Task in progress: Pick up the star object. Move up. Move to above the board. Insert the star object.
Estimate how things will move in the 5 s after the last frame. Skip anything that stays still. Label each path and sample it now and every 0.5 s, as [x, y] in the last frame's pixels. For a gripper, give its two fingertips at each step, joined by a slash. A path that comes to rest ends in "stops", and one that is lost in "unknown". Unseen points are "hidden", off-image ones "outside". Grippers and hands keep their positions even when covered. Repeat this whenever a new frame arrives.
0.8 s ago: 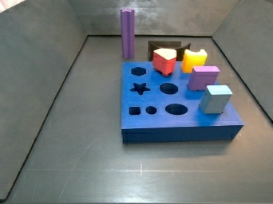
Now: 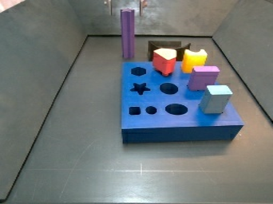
purple star peg: [128, 34] [127, 34] [126, 34] [127, 27] [129, 19] [131, 12] [131, 8] [132, 3] [131, 0] [130, 0] [132, 0]
gripper: [140, 16]/[114, 16] [139, 23]/[114, 23] [133, 23]/[122, 23] [134, 22]/[122, 22] [135, 15]/[123, 15] outside outside outside outside outside outside

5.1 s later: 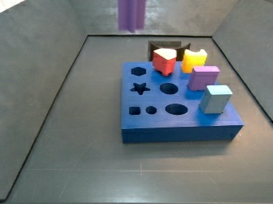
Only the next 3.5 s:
purple star peg: [133, 0] [148, 21] [149, 44] [146, 48] [144, 52] [142, 56] [146, 63] [149, 68]
blue shape board: [178, 102] [178, 102] [178, 102] [178, 102] [178, 102] [179, 102] [182, 102] [184, 103]
gripper: outside outside [160, 34]/[140, 32] [161, 40]/[142, 37] [163, 41]/[144, 38] [154, 42]/[135, 39] [158, 52]/[139, 48] [161, 65]/[144, 62]

